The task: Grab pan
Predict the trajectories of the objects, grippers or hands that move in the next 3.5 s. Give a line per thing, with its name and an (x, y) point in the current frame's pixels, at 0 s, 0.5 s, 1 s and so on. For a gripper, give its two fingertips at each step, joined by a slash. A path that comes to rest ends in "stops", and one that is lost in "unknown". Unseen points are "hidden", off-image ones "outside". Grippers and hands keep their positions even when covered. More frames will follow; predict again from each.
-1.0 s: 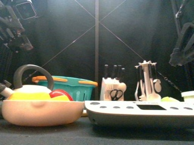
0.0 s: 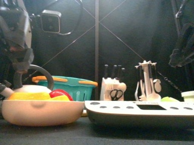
beige frying pan: (43, 112) (43, 112) (43, 112) (39, 111) (36, 109) (31, 92) (32, 79) (30, 75)
white kettle with gray handle: (31, 95) (48, 95) (49, 96) (50, 96) (52, 96) (52, 96) (53, 96) (54, 96)
yellow toy food: (38, 102) (38, 102) (38, 102) (32, 100) (26, 101) hidden hidden hidden
robot's left gripper: (33, 72)/(28, 46) (34, 95)/(36, 78) (30, 104)/(30, 90) (30, 105)/(30, 95) (33, 103)/(34, 94) (33, 102)/(34, 97) (38, 95)/(38, 89) (38, 91)/(37, 86)

